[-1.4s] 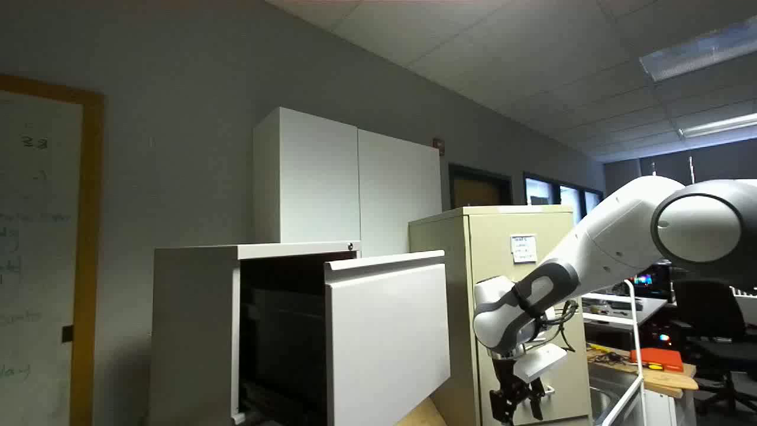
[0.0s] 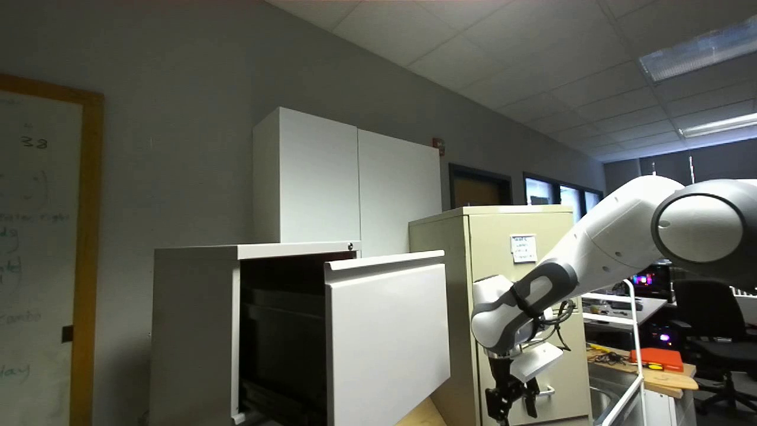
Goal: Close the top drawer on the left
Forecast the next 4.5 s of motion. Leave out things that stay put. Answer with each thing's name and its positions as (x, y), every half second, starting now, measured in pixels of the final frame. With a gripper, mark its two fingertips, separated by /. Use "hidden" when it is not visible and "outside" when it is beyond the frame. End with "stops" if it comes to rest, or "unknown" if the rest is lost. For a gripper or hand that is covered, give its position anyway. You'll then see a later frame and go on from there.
white metal drawer: (352, 340) (352, 340) (352, 340) (352, 340) (352, 340) (351, 340) (344, 338) (328, 335) (312, 332) (304, 330)
gripper: (533, 415)/outside (515, 386)/(492, 401) (501, 362)/(484, 371) (479, 364)/(476, 367) (465, 345)/(465, 346) (442, 340)/(441, 341) (419, 334)/(418, 334) (391, 333)/(391, 333) (356, 327)/(356, 327) (331, 322)/(331, 322)

